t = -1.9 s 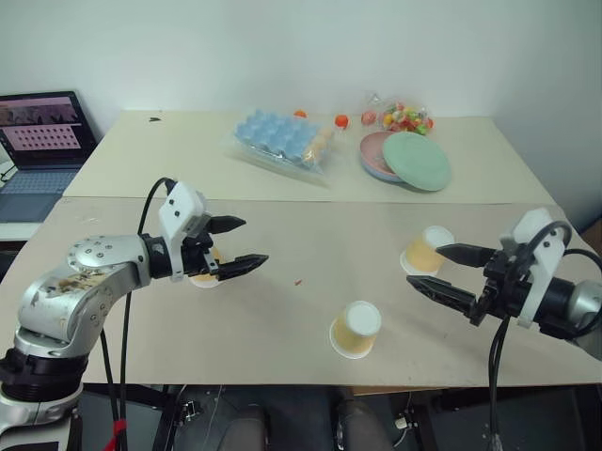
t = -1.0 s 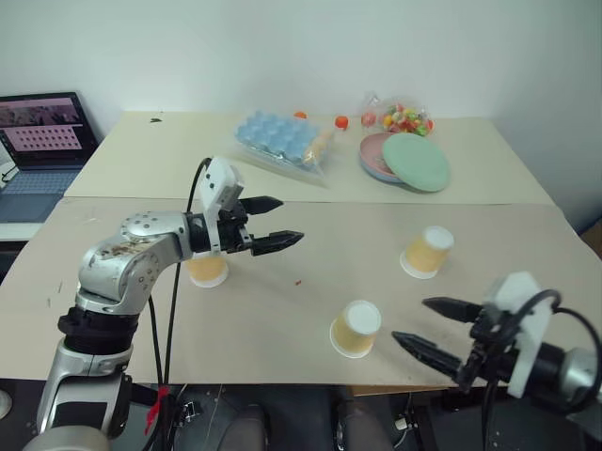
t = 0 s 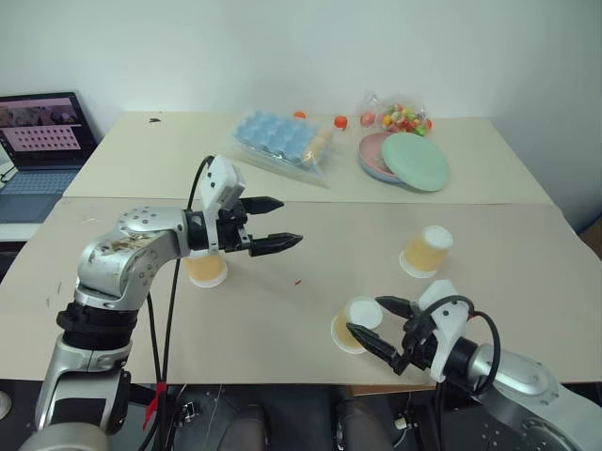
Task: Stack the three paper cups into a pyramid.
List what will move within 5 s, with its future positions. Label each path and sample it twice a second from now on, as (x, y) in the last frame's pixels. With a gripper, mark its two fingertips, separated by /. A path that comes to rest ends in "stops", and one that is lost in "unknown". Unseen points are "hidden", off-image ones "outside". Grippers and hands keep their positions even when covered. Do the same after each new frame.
yellow paper cup: (356, 325) (357, 295) (306, 281) (301, 279) (296, 276) stops
yellow paper cup: (425, 252) (425, 252) (425, 252) (425, 252) (425, 252) (425, 252) (425, 252) (425, 252) (423, 251) (418, 248) (413, 248)
left gripper: (284, 204)/(303, 237) (270, 203)/(289, 238) (255, 210)/(276, 246) (252, 216)/(274, 252) (250, 222)/(272, 258) (250, 227)/(273, 263) (260, 224)/(280, 261) (269, 221)/(288, 258) stops
right gripper: (374, 299)/(346, 323) (374, 270)/(348, 292) (315, 254)/(294, 280) (310, 244)/(291, 272) (306, 235)/(288, 264) (311, 222)/(295, 251) (374, 232)/(351, 253) (438, 241)/(407, 255) (449, 234)/(418, 247) (432, 224)/(403, 238) (427, 222)/(400, 237)

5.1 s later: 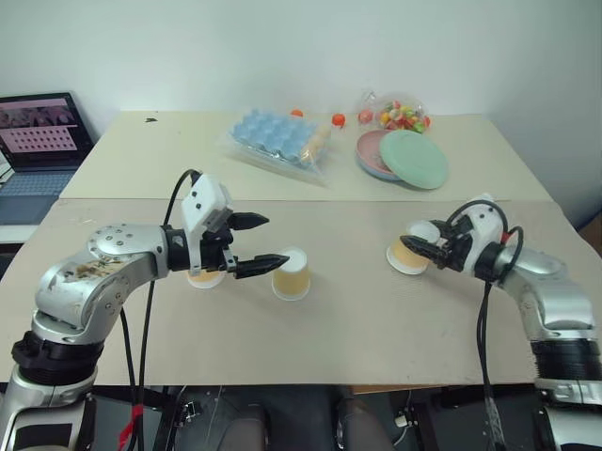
yellow paper cup: (412, 248) (360, 269) (334, 274) (324, 273) (323, 278) stops
left gripper: (270, 220)/(290, 257) (264, 224)/(283, 262) (265, 223)/(284, 260) (267, 221)/(287, 259) (267, 221)/(288, 259) (270, 221)/(290, 259) (229, 180)/(258, 213) (114, 225)/(155, 236) (128, 263)/(170, 268) (167, 261)/(207, 270) (188, 236)/(231, 246)
right gripper: (426, 222)/(400, 237) (368, 239)/(345, 263) (339, 245)/(319, 269) (327, 243)/(309, 268) (324, 245)/(305, 272) (328, 240)/(315, 268) (393, 250)/(377, 279) (399, 233)/(387, 260) (406, 219)/(389, 250) (418, 215)/(395, 247) (430, 220)/(404, 250)

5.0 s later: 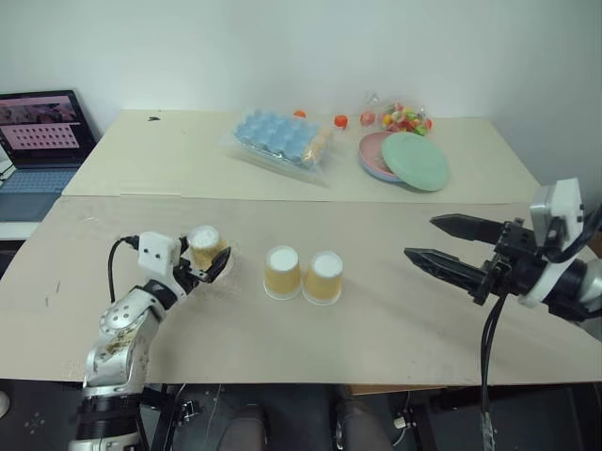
yellow paper cup: (210, 253) (210, 253) (210, 253) (237, 236) (270, 216) (302, 195) (318, 226) (310, 241) (310, 244) (310, 249) (310, 250)
left gripper: (188, 236)/(231, 246) (196, 226)/(231, 240) (197, 216)/(231, 230) (234, 197)/(258, 213) (277, 171)/(295, 194) (320, 146)/(333, 176) (343, 181)/(350, 211) (334, 199)/(341, 229) (334, 200)/(342, 234) (337, 192)/(347, 233) (295, 164)/(311, 202)
right gripper: (430, 220)/(404, 250) (426, 222)/(400, 251) (426, 222)/(400, 251) (426, 223)/(399, 252) (425, 226)/(398, 254) (424, 228)/(397, 256) (425, 242)/(395, 267) (429, 240)/(398, 264) (432, 240)/(400, 263) (434, 240)/(402, 264) (445, 252)/(415, 275)

